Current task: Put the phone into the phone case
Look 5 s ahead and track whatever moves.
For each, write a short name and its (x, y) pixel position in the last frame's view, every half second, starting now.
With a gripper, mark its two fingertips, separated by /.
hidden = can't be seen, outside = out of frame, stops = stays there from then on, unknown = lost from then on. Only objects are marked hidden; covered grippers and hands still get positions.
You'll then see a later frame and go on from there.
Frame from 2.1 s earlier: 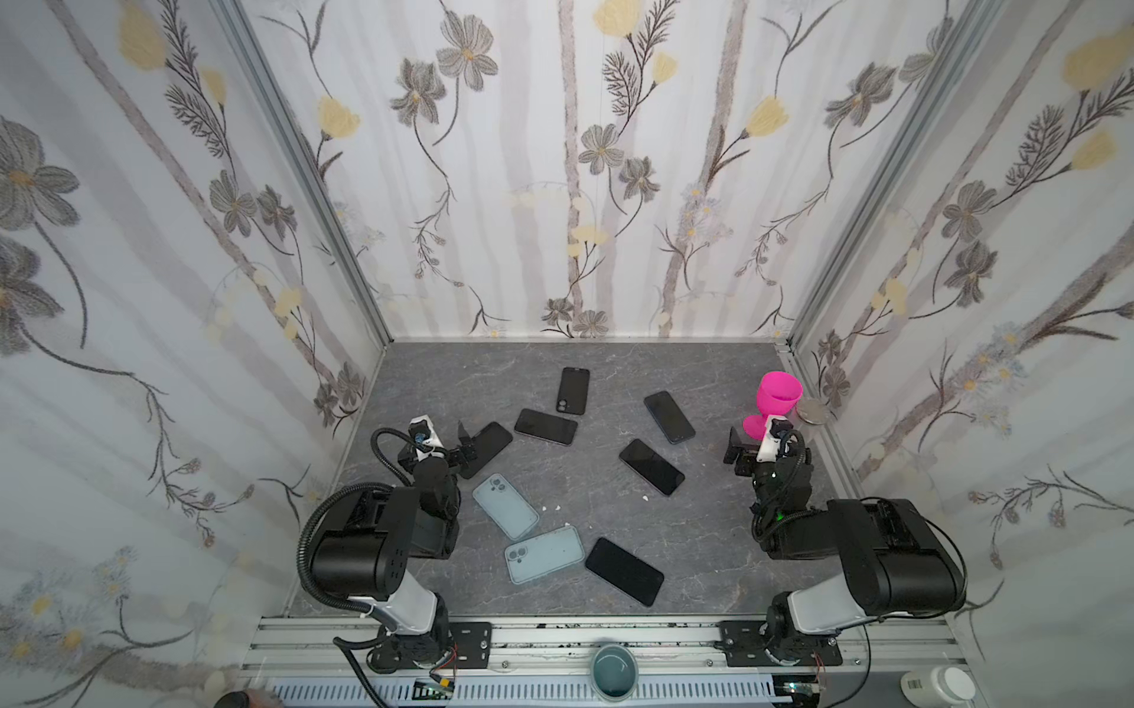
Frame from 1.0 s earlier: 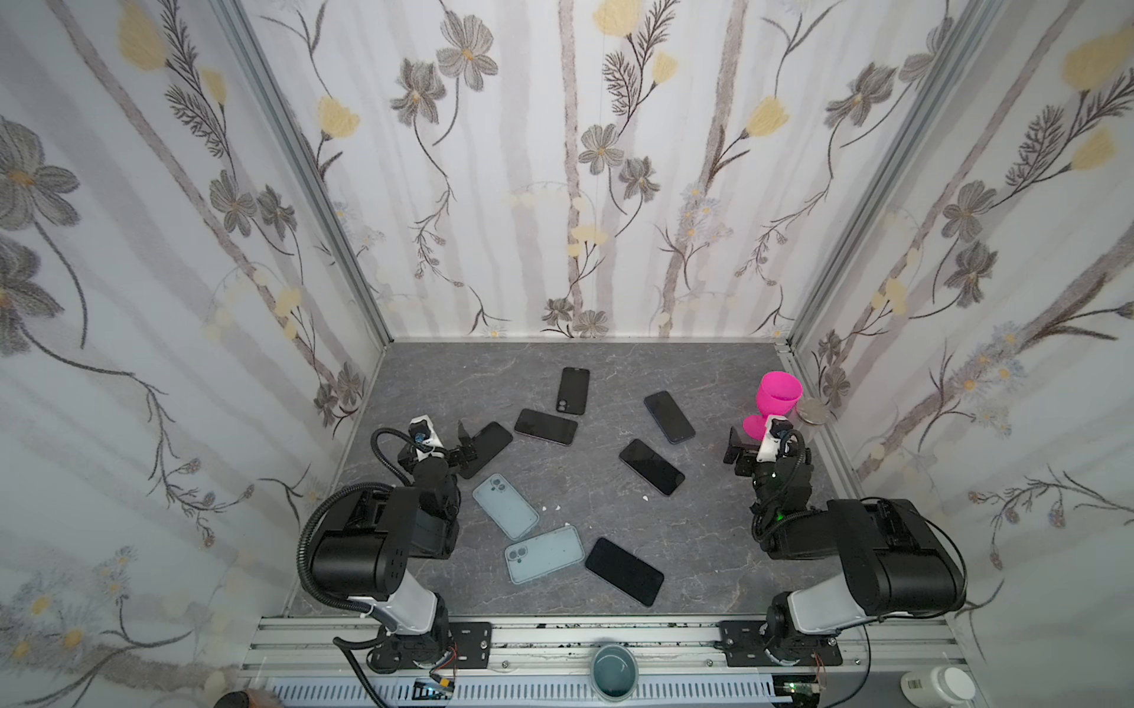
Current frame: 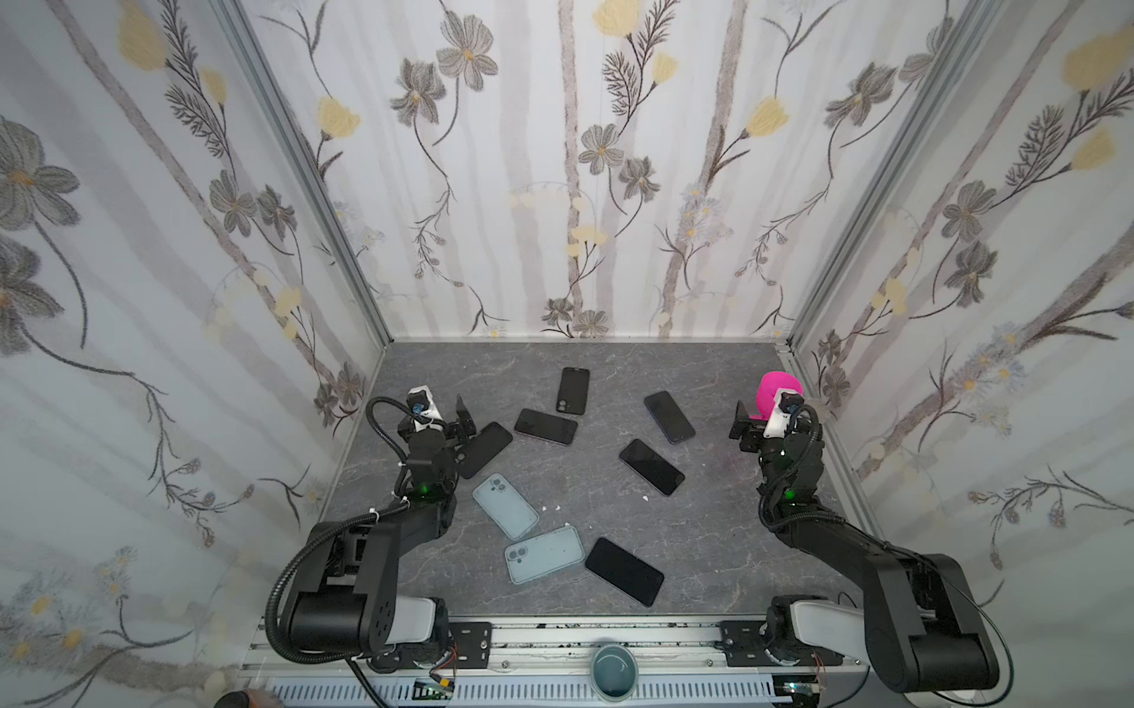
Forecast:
large black phone: (624, 570) (624, 570) (624, 570) (624, 570) (624, 570) (624, 570) (625, 567) (630, 557) (632, 532) (625, 497) (618, 487)
robot's left gripper: (415, 409)/(456, 399) (482, 386)/(518, 379) (519, 477)/(548, 473) (524, 500)/(553, 495) (524, 503)/(553, 498) (524, 504)/(553, 499) (521, 497)/(552, 495) (522, 493)/(553, 491) (532, 482)/(562, 482) (576, 465)/(599, 468) (588, 469)/(598, 469)
robot's right gripper: (738, 403)/(783, 408) (656, 404)/(692, 387) (609, 536)/(635, 507) (615, 572)/(645, 538) (621, 591)/(650, 555) (621, 596)/(649, 560) (623, 592)/(646, 563) (629, 572)/(649, 551) (630, 556)/(652, 537) (618, 509)/(641, 488) (608, 502)/(629, 478)

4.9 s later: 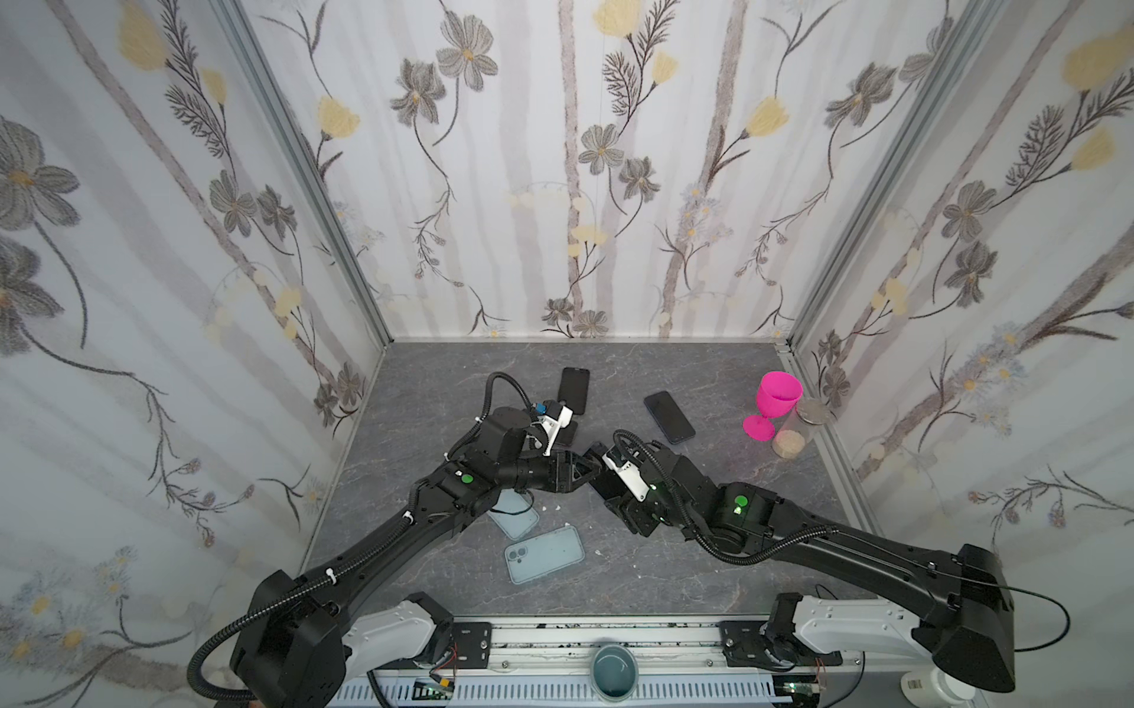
large black phone: (618, 487) (617, 487) (590, 453) (542, 364) (544, 345) (555, 362) (556, 366) (558, 368) (576, 350) (613, 342) (627, 347)
robot's left gripper: (587, 468)/(599, 470) (593, 470)/(594, 470) (578, 447)/(579, 446) (521, 367)/(522, 367) (514, 347)/(515, 347) (522, 366)/(522, 367) (522, 370)/(522, 371) (519, 372)/(519, 373) (465, 368)/(482, 367) (536, 472)/(556, 467) (560, 532)/(582, 526)
robot's right gripper: (609, 502)/(630, 478) (607, 504)/(627, 479) (592, 483)/(626, 446) (605, 341)/(647, 327) (612, 345)/(633, 331) (589, 370)/(593, 355) (583, 375)/(583, 368) (586, 376)/(586, 375) (598, 359)/(598, 358) (630, 354)/(631, 354) (642, 357)/(643, 357)

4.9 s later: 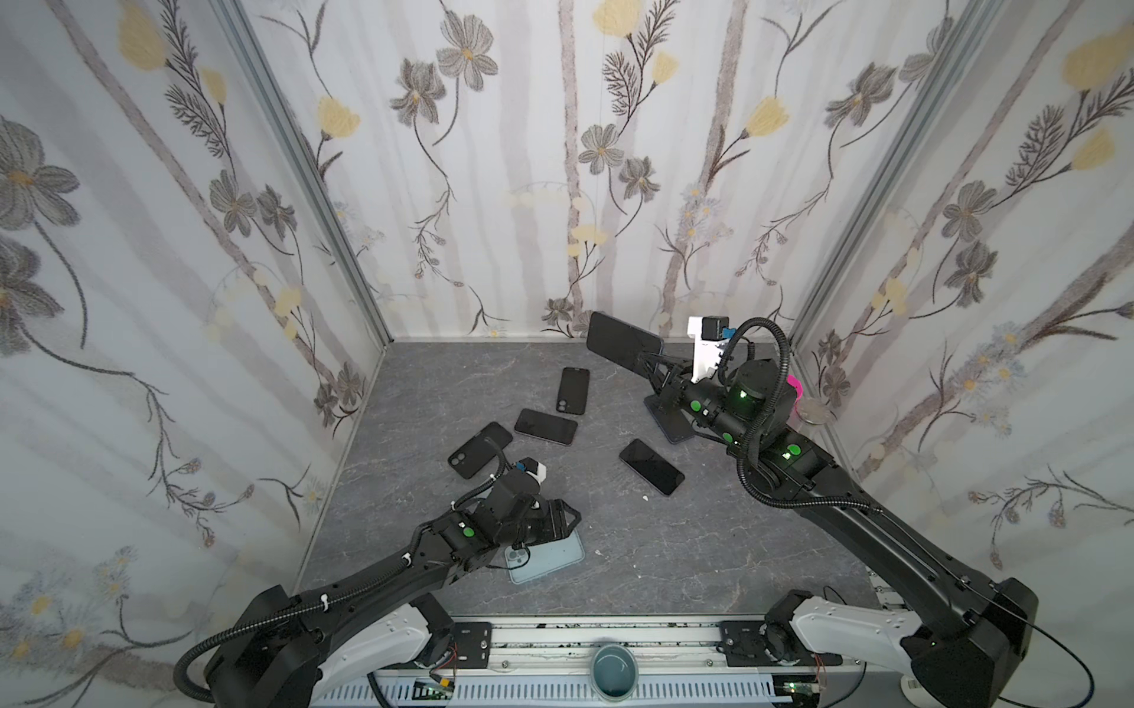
large black phone: (626, 345) (632, 351) (641, 351) (646, 349) (649, 347) (653, 344) (652, 365) (635, 421) (620, 468) (614, 486) (607, 502)
light blue phone case: (544, 554) (544, 554) (545, 554) (565, 540) (589, 526) (600, 520) stops
robot's left gripper: (558, 523)/(580, 517) (571, 540)/(590, 535) (575, 549)/(593, 542) (599, 541)/(616, 533) (631, 527)/(647, 521) (636, 510)/(656, 505) (579, 489)/(601, 486) (540, 498)/(563, 492) (538, 509)/(560, 502) (541, 515)/(560, 509) (548, 519)/(565, 514)
robot's right gripper: (640, 355)/(642, 355) (645, 360)/(647, 360) (655, 361)/(657, 361) (660, 359)/(661, 359) (664, 357)/(666, 357) (666, 352)/(668, 352) (669, 371)/(671, 371) (642, 440)/(643, 440) (632, 468)/(633, 468) (628, 483)/(629, 483) (621, 498)/(622, 498)

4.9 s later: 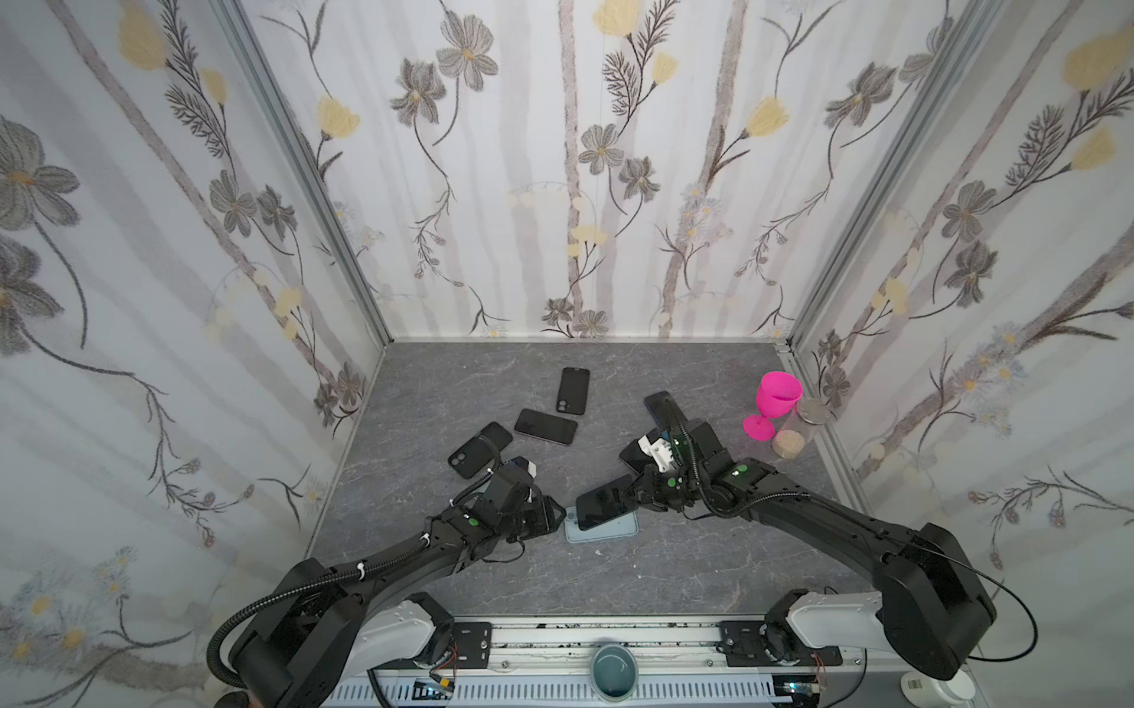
robot's right gripper: (622, 497)/(623, 498) (616, 502)/(617, 502) (614, 505)/(615, 506) (612, 505)/(614, 505) (612, 506)/(614, 506) (613, 511)/(614, 512) (614, 514)/(615, 515) (612, 515)/(614, 516) (611, 516)/(613, 517) (611, 515)/(613, 516) (613, 518)/(621, 521)

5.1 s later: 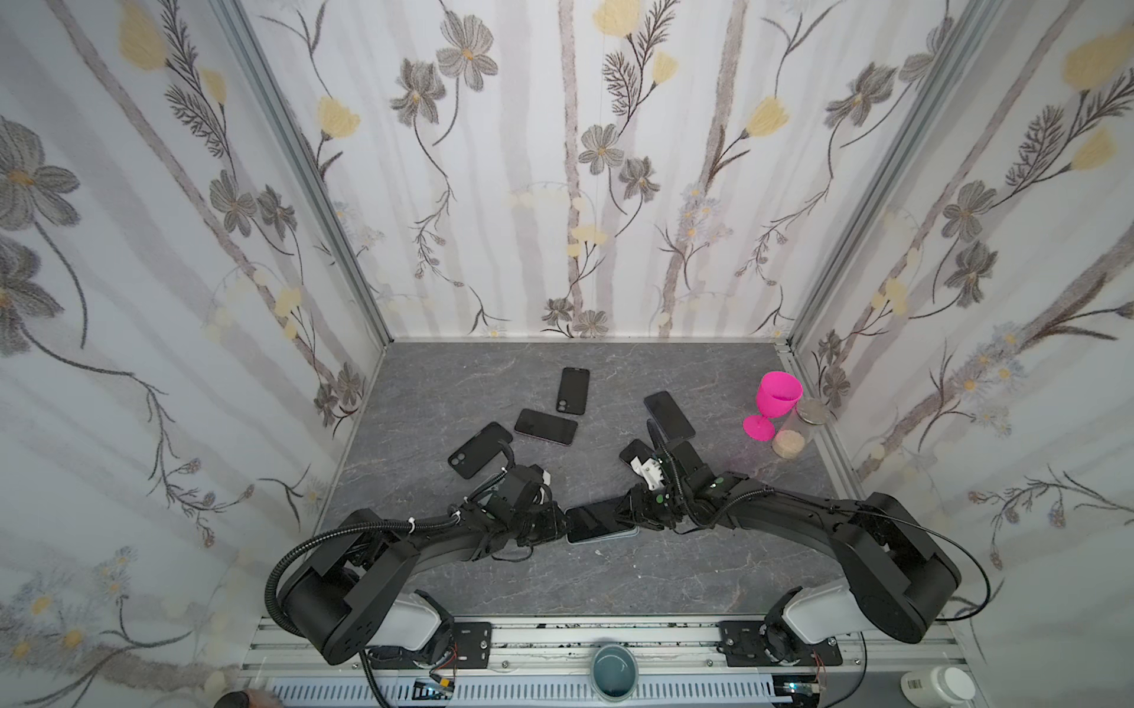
robot's right gripper: (612, 516)/(622, 520) (616, 516)/(632, 521) (620, 517)/(638, 521) (630, 529)/(640, 531) (629, 531)/(636, 533) (626, 528)/(633, 530) (634, 529)/(642, 530) stops

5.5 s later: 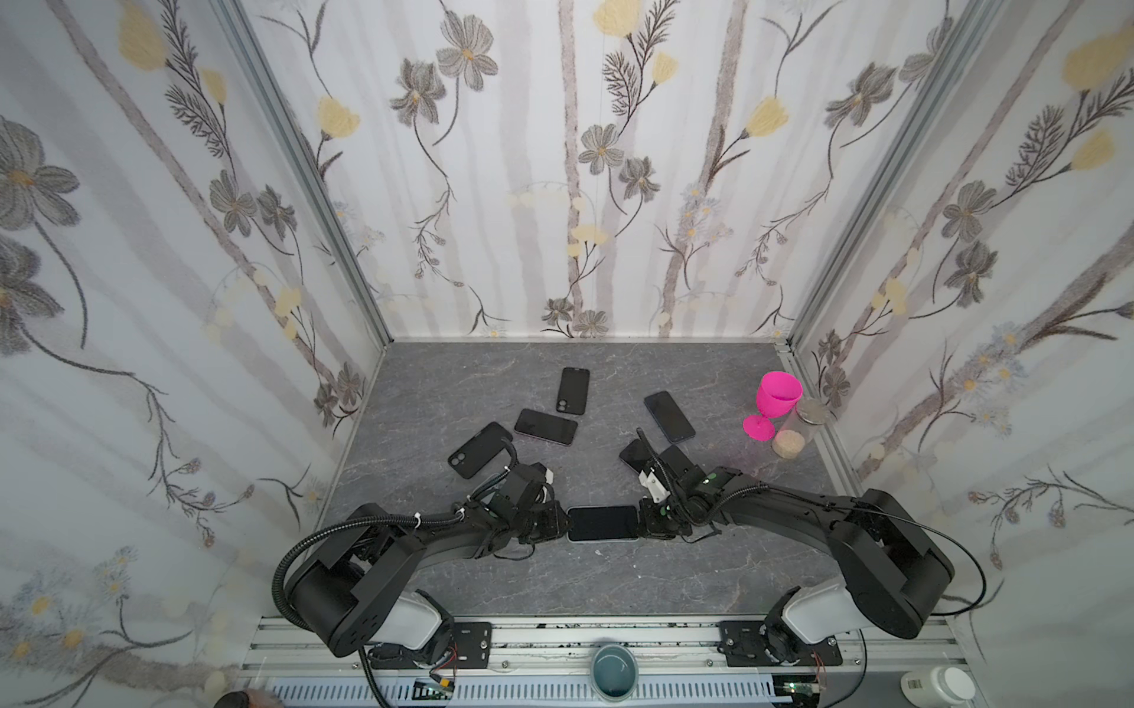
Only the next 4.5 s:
robot's left gripper: (564, 529)/(571, 527) (564, 528)/(572, 527) (560, 527)/(568, 525) (555, 522)/(566, 519) (562, 519)/(570, 518) (566, 518)/(573, 516) (565, 519)/(572, 517) (565, 520)/(572, 519) (566, 520)/(574, 518) (568, 504)/(576, 503)
robot's right gripper: (638, 535)/(640, 535) (640, 538)/(641, 538) (633, 526)/(641, 526) (634, 505)/(640, 505) (632, 507)/(637, 507) (631, 509)/(635, 509) (633, 511)/(637, 511) (634, 515)/(638, 515) (634, 518)/(638, 518) (624, 497)/(632, 496)

